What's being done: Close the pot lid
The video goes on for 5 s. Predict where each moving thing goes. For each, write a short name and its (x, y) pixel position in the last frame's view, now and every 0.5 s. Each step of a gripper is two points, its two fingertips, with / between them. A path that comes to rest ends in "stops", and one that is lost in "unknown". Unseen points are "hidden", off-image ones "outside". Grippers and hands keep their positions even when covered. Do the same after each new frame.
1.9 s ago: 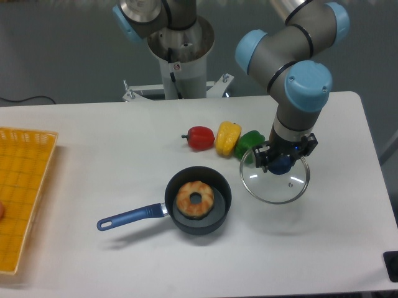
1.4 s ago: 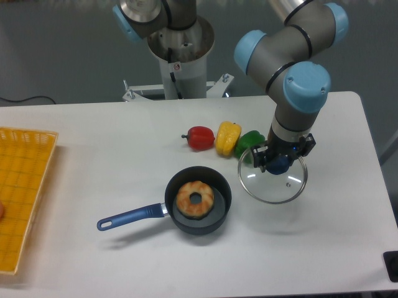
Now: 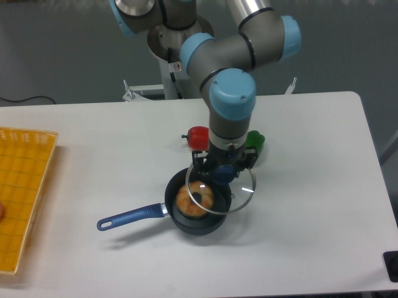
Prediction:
glass lid with blue knob: (221, 185) (215, 184) (211, 187) (206, 190) (202, 194) (199, 197) stops
gripper: (233, 176)/(211, 177) (227, 175)/(205, 176) (222, 177)/(201, 179) (218, 181)/(196, 183) (213, 185)/(192, 187) (209, 188)/(188, 190) stops

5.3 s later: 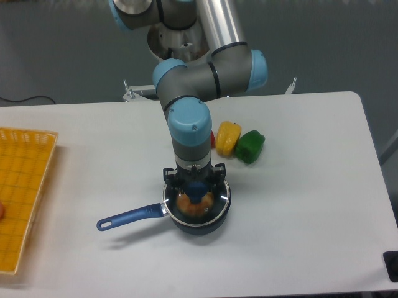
gripper: (207, 190)/(186, 192) (208, 190)/(187, 192) (210, 191)/(189, 193) (209, 191)/(188, 193) (209, 191)/(188, 193) (211, 190)/(189, 192) (214, 190)/(187, 192) (218, 188)/(183, 191) (230, 181)/(194, 179) (272, 157)/(236, 145) (316, 134)/(286, 113)

